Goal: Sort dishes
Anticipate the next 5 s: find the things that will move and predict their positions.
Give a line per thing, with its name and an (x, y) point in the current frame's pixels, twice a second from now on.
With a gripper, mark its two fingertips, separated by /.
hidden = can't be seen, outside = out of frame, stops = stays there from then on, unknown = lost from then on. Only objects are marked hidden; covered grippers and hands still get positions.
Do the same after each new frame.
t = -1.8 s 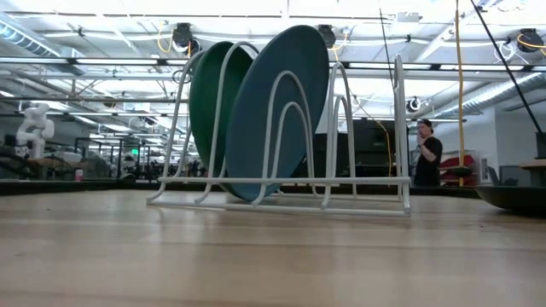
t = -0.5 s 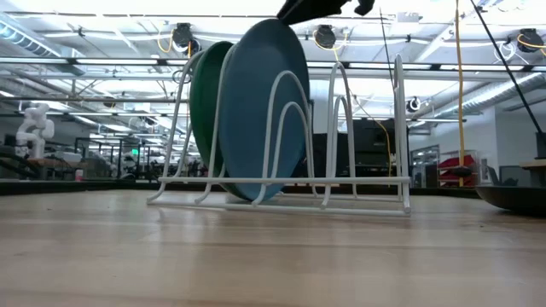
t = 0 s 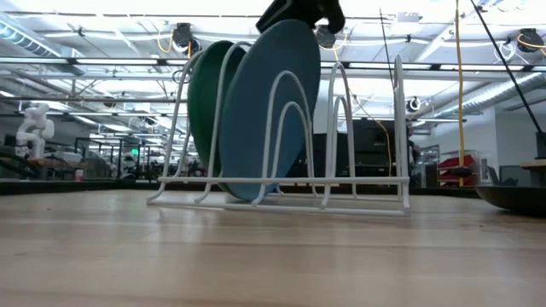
large blue plate: (270, 110) (257, 113) stops
green plate: (225, 118) (208, 118) stops
white wire dish rack: (283, 135) (262, 135) stops
small black plate: (534, 199) (534, 199) (534, 199) (534, 199) (534, 199) (529, 195) (523, 190) (506, 185) (474, 124) (417, 50) (354, 5)
robot's right gripper: (260, 33)/(258, 28) outside outside (493, 25)/(475, 36) outside/(538, 138) outside outside outside (476, 94)/(476, 94) (403, 4)/(403, 4) outside

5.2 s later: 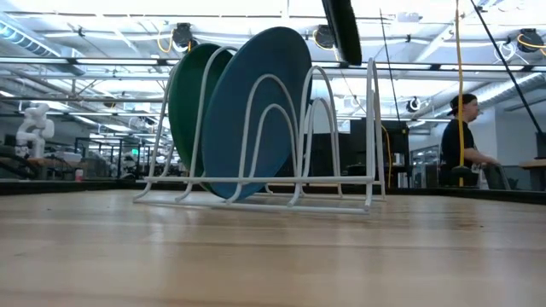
large blue plate: (257, 113) (241, 111) (233, 110) (236, 111) (240, 112) (240, 112) (235, 114) stops
small black plate: (337, 9) (287, 15) (267, 19) (270, 21) (272, 24) (272, 73) (266, 108) (276, 101) (299, 142) stops
robot's right gripper: outside outside outside outside outside (242, 32)/(242, 32) (236, 37)/(248, 45) (254, 10)/(273, 19) (254, 17)/(279, 26) outside outside

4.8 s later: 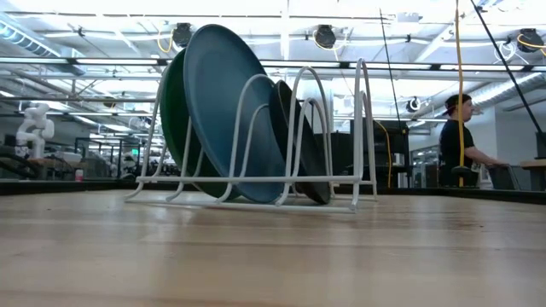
dark teal plate: hidden hidden hidden hidden hidden hidden hidden (427, 31) (385, 13) (346, 17) (335, 69)
robot's right gripper: outside outside outside outside outside outside outside (453, 34)/(453, 34) outside outside (336, 20)/(336, 20)

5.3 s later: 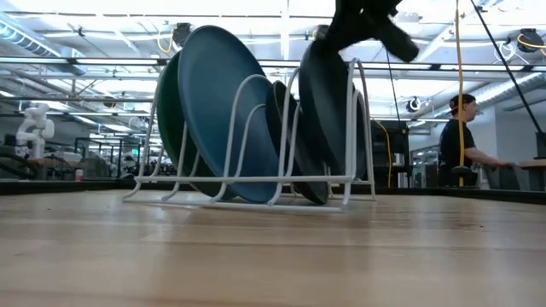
dark teal plate: (333, 111) (333, 128) (329, 105) (330, 90) (337, 134) (336, 138) stops
robot's left gripper: outside outside outside outside outside outside outside outside (169, 41)/(169, 41) (163, 66)/(163, 66) (157, 73)/(157, 73)
robot's right gripper: (322, 52)/(322, 52) (317, 71)/(316, 69) (320, 55)/(313, 40) (339, 10)/outside (335, 42)/(329, 32) (334, 9)/(329, 3) outside outside outside (437, 26)/(437, 26) (432, 48)/(432, 48)

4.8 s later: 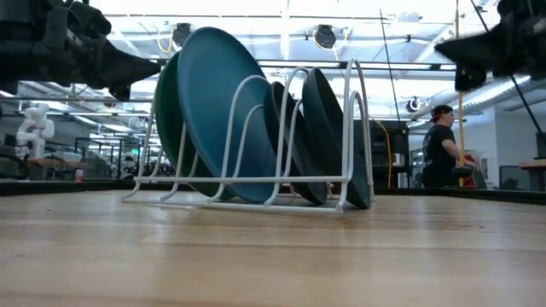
robot's left gripper: (159, 70)/(159, 70) (152, 74)/(152, 74) (143, 71)/(142, 71) (140, 74)/(140, 73) (145, 81)/(144, 80) stops
robot's right gripper: (434, 44)/(434, 44) (430, 52)/(430, 52) (428, 57)/(428, 57) (429, 59)/(429, 59) (429, 61)/(429, 61) (433, 71)/(433, 71) (447, 77)/(447, 77) (460, 80)/(460, 80) stops

